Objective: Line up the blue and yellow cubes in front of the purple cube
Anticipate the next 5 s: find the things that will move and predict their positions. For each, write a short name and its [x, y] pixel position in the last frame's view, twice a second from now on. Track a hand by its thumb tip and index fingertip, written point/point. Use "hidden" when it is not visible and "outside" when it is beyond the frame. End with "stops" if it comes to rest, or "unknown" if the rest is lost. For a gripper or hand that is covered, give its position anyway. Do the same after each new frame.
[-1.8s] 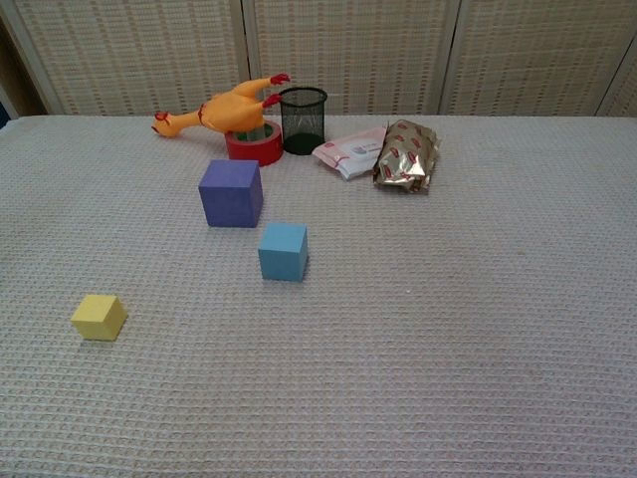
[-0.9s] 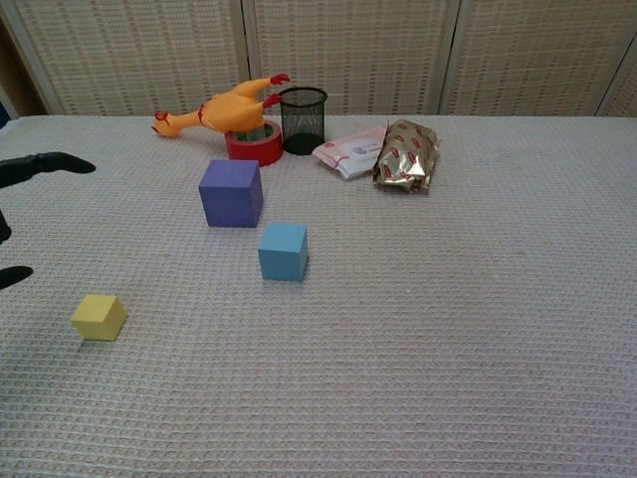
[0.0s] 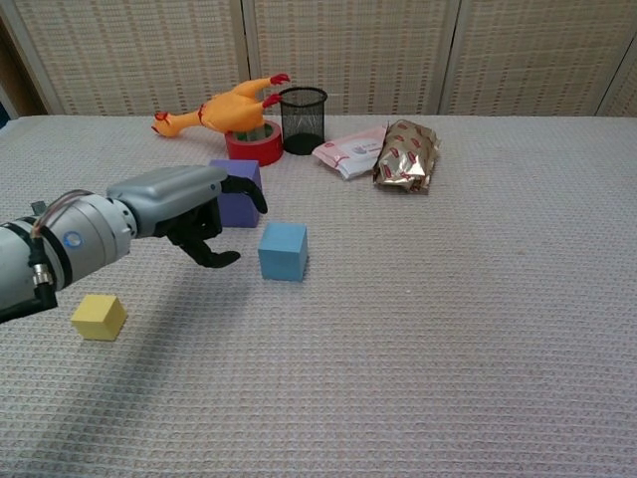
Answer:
light blue cube: [284, 252] [284, 253] [284, 248] [250, 234] [225, 229] [224, 230] [224, 232] [224, 233] [224, 233] [226, 232] [225, 223]
left robot hand: [239, 255]/[265, 211] [260, 260]/[282, 221] [270, 256]/[288, 220] [237, 241]/[252, 207] [213, 236]/[227, 202] [212, 236]/[227, 203] [213, 238]/[231, 200] [213, 263]/[238, 219] [209, 291]/[240, 241] [187, 308]/[225, 250] [189, 293]/[222, 241]

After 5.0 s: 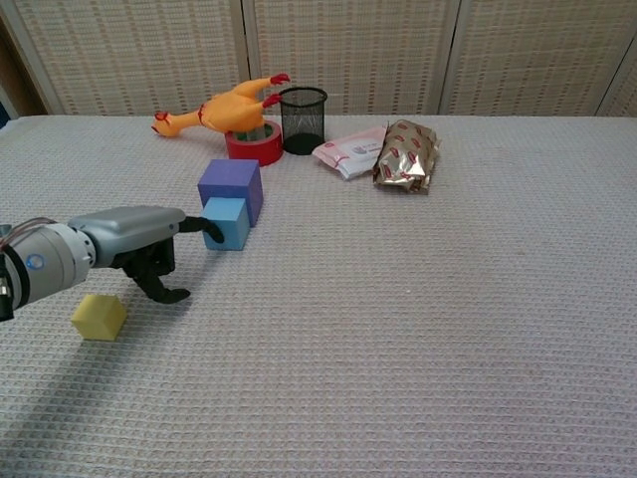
yellow cube: [99, 317] [99, 317] [99, 317] [99, 317] [101, 312] [137, 280] [199, 263] [205, 257] [211, 257] stops
left robot hand: [189, 293]/[222, 241] [186, 288]/[220, 235] [135, 310]/[169, 264] [99, 328]/[130, 290] [102, 322]/[120, 296] [139, 289]/[156, 265] [202, 272]/[216, 250] [208, 265]/[221, 245] [215, 265]/[228, 243] [211, 270]/[226, 244] [179, 297]/[202, 260]

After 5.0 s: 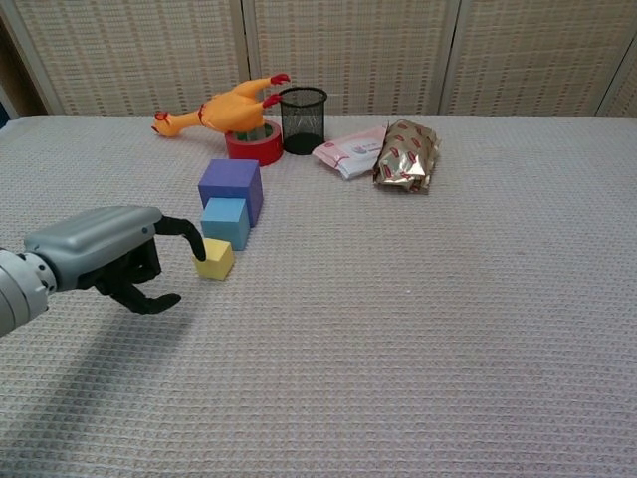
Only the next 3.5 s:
yellow cube: [214, 259] [215, 257] [217, 253] [220, 250] stops
left robot hand: [179, 297]/[202, 260] [186, 312]/[211, 273] [193, 314]/[217, 275] [200, 310]/[221, 275] [199, 311]/[221, 273] [196, 318]/[223, 270] [198, 324]/[230, 268] [197, 322]/[229, 265]

